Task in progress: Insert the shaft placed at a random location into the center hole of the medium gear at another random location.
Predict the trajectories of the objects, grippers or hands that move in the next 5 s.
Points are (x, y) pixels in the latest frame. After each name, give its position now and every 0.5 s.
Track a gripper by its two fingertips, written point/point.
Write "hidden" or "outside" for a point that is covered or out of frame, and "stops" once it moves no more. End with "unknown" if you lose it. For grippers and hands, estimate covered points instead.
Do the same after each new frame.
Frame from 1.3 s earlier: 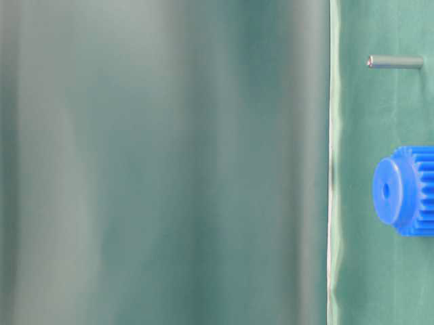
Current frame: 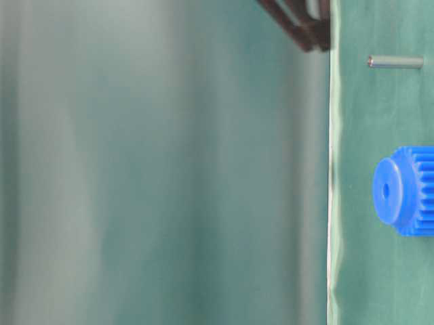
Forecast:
metal shaft: (395, 62) (395, 62) (395, 62) (382, 63) (353, 65) (324, 67) (316, 107) (324, 173) (328, 196) (343, 196) (358, 194)
black robot gripper: (325, 49)/(307, 49) (361, 61)/(341, 60) (381, 69)/(364, 67) (365, 69)/(357, 68) (336, 71)/(329, 70) (306, 72)/(300, 71) (297, 113)/(292, 111) (304, 180)/(300, 178) (307, 203)/(303, 201) (322, 204)/(318, 202) (337, 203)/(332, 201)

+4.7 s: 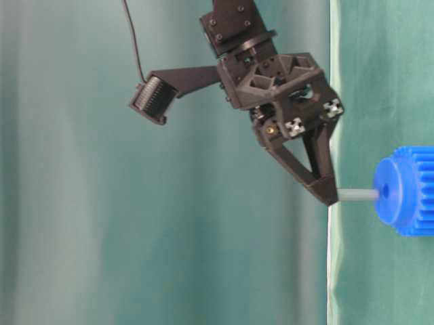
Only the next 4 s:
metal shaft: (352, 194) (355, 195) (336, 195) (350, 193) (376, 188) (397, 185) (401, 184) stops
black robot gripper: (331, 202)/(326, 200) (334, 204)/(329, 201) (316, 203)/(312, 201) (329, 201)/(324, 198) (356, 194)/(351, 191) (376, 194)/(370, 191) (380, 194)/(371, 190) (339, 195)/(327, 187) (310, 182)/(297, 172)

